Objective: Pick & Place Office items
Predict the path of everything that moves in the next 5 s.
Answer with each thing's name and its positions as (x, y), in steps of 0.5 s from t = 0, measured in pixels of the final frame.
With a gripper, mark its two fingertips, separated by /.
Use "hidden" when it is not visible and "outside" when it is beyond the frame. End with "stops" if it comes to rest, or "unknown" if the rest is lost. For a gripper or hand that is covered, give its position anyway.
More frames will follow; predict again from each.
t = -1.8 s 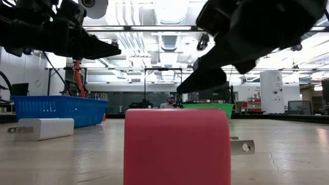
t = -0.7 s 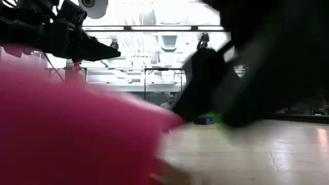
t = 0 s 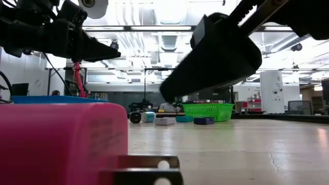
pink wall charger: (57, 157) (57, 157) (57, 157) (57, 157) (57, 157) (57, 157) (57, 157) (57, 157) (61, 158) (63, 159) (71, 160)
robot's left gripper: (121, 54)/(117, 52) (121, 69)/(113, 67) (128, 56)/(109, 48) (106, 46)/(58, 16) (105, 20)/outside (115, 62)/outside (106, 79)/outside (106, 78)/outside (102, 168)/outside (100, 174)/outside (91, 177)/outside
robot's right gripper: outside/(169, 94) (241, 28)/(177, 87) (243, 45)/(210, 60) (261, 61)/(239, 68) (262, 73)/(244, 74) (260, 72)/(243, 73) (259, 71)/(242, 72) stops

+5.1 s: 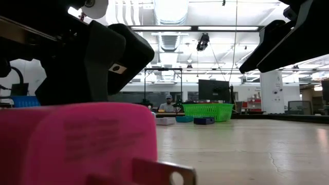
pink wall charger: (73, 160) (66, 154) (116, 78) (113, 2) (109, 1) (111, 4) (113, 8) (112, 20) (107, 39) (109, 49) (116, 51)
robot's left gripper: (89, 178)/outside (90, 177)/outside (124, 107)/(75, 110) (120, 8)/outside (115, 6)/outside outside (123, 11)/(119, 5) (118, 30)/(115, 25) (109, 49)/(107, 45) (107, 65)/(105, 61) (125, 59)/(124, 55)
robot's right gripper: (258, 70)/(242, 71) (258, 69)/(242, 71) (255, 69)/(241, 70) (242, 58)/(234, 61) outside/(206, 10) outside/(174, 18) (145, 9)/(153, 26) (144, 20)/(150, 34) (146, 24)/(151, 36) (155, 40)/(158, 48) (168, 36)/(169, 45)

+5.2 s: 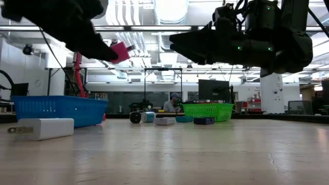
pink wall charger: (119, 52) (101, 69) (83, 85) (66, 101) hidden hidden hidden hidden hidden hidden hidden
robot's left gripper: (119, 60)/(117, 57) (92, 76)/(90, 76) (71, 96)/(68, 96) (61, 106)/(58, 107) (61, 108)/(59, 109) (66, 105)/(62, 105) (82, 94)/(77, 92) (105, 74)/(101, 72) (124, 46)/(122, 43) (121, 48)/(119, 45) (121, 47)/(118, 44)
robot's right gripper: (169, 39)/(170, 48) (170, 40)/(170, 48) (170, 40)/(170, 48) (170, 40)/(170, 48) (170, 40)/(170, 48) (170, 40)/(170, 48) (169, 43)/(170, 50) (168, 47)/(170, 54) (163, 71)/(166, 73) (174, 85)/(174, 84) (207, 100)/(196, 93)

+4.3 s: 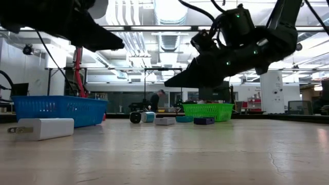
dark purple box: (204, 121) (204, 121) (204, 121) (204, 121) (204, 121) (204, 121) (207, 121) (210, 121) (210, 121) (206, 121) (191, 116)
robot's right gripper: (164, 84)/(167, 84) (197, 93)/(190, 89) (218, 113)/(201, 106) (217, 123)/(198, 116) (218, 125)/(199, 118) (220, 125)/(199, 119) (220, 125)/(200, 120) (218, 124)/(209, 122) (217, 124)/(209, 122) (214, 123)/(207, 122) (195, 119)/(190, 118)

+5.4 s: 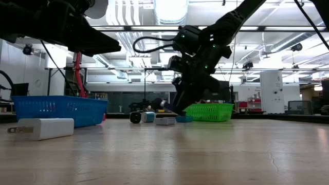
dark purple box: (174, 108) (159, 99) (154, 75) (154, 64) (156, 69) (165, 73) (179, 76) (188, 84) (196, 92) (201, 95) (205, 99)
robot's right gripper: (175, 111)/(173, 110) (159, 102)/(159, 101) (153, 77)/(154, 77) (153, 66)/(153, 67) (155, 71)/(157, 72) (162, 75)/(167, 76) (176, 81)/(182, 80) (192, 88)/(198, 87) (194, 95)/(200, 94) (198, 97)/(203, 97) (204, 101)/(208, 100)

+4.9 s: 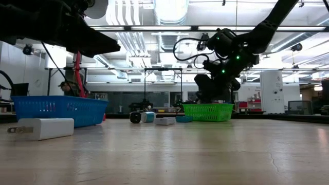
dark purple box: (205, 98) (207, 104) (208, 108) hidden hidden hidden hidden hidden hidden hidden hidden
robot's right gripper: (202, 99)/(207, 99) (205, 107)/(209, 107) (205, 107)/(210, 107) (204, 107)/(212, 107) (191, 93)/(198, 92) (182, 87)/(187, 85) (174, 75)/(174, 76) (193, 101)/(188, 96) (194, 103)/(190, 98) (195, 102)/(192, 97) (204, 107)/(197, 99)

